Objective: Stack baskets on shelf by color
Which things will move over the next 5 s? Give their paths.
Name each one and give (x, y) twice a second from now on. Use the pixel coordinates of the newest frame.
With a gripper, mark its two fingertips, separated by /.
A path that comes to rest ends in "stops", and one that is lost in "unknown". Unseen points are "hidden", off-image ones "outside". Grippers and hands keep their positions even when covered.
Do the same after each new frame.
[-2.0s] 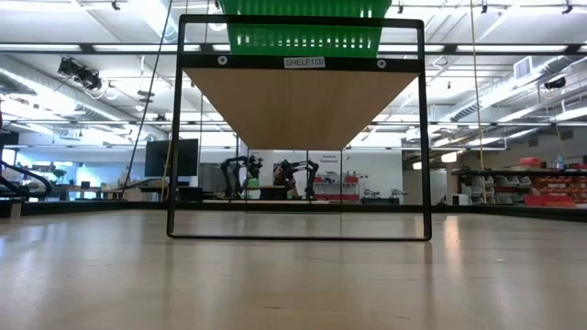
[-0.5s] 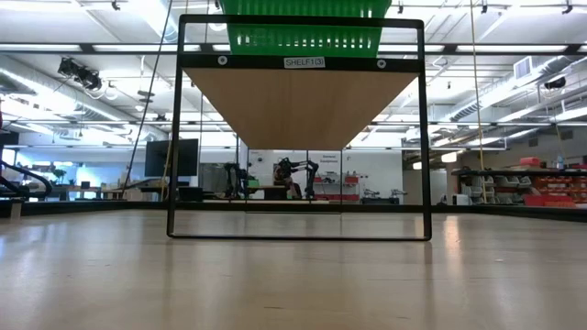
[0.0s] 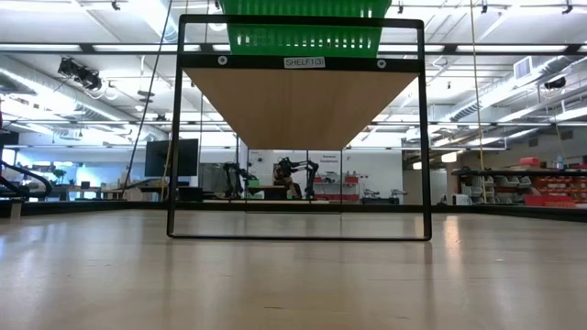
robot's right gripper: outside outside outside (368, 5)/(354, 8) (381, 5)/(379, 14) (394, 0)/(396, 8) (380, 14)/(382, 21) outside/(398, 5) outside (431, 18)/(431, 21) (435, 22)/(434, 23)

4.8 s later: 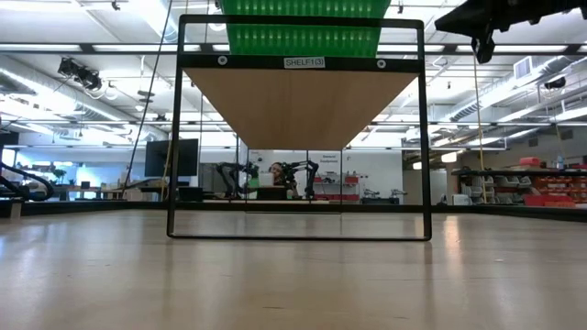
robot's left gripper: outside outside (168, 10)/(168, 9) (164, 61)/(164, 61) (162, 86)/(162, 86) (162, 88)/(162, 88) (163, 90)/(163, 90) (160, 104)/(160, 104) stops
robot's right gripper: (433, 26)/(432, 28) (437, 29)/(437, 30) (449, 25)/(449, 25) (473, 13)/(472, 14) (471, 23)/(471, 23) (449, 96)/(449, 96) (440, 88)/(440, 88) (445, 102)/(445, 102) (444, 92)/(443, 93) stops

